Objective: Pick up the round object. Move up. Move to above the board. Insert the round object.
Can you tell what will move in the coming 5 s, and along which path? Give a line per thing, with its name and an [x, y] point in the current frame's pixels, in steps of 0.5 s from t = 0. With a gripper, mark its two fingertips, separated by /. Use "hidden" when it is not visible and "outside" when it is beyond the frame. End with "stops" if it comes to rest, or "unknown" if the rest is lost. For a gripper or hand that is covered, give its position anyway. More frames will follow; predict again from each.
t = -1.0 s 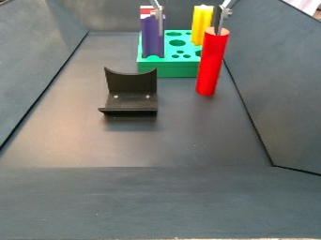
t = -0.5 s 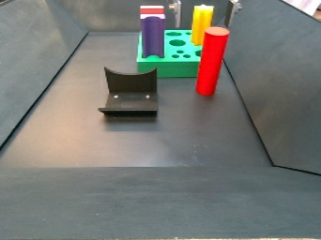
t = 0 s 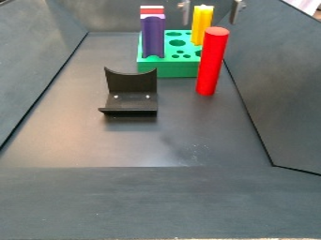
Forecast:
red cylinder: [212, 61] [212, 61] [212, 61] [212, 61] [214, 62] [217, 56] [220, 41] [216, 25] [210, 8] hidden [174, 2]
gripper: [188, 24]/[228, 24] [194, 27]/[232, 28] [196, 43]/[231, 43] [205, 48]/[221, 48] [207, 48]/[223, 48] [209, 47]/[225, 47] [214, 25]/[231, 26] outside outside outside outside

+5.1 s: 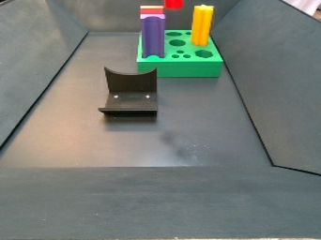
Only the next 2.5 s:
red cylinder: [174, 2] [179, 6] [181, 11] [179, 17] [179, 21] [178, 22]
gripper: outside outside outside outside outside/[183, 2] [172, 9]/[179, 13]

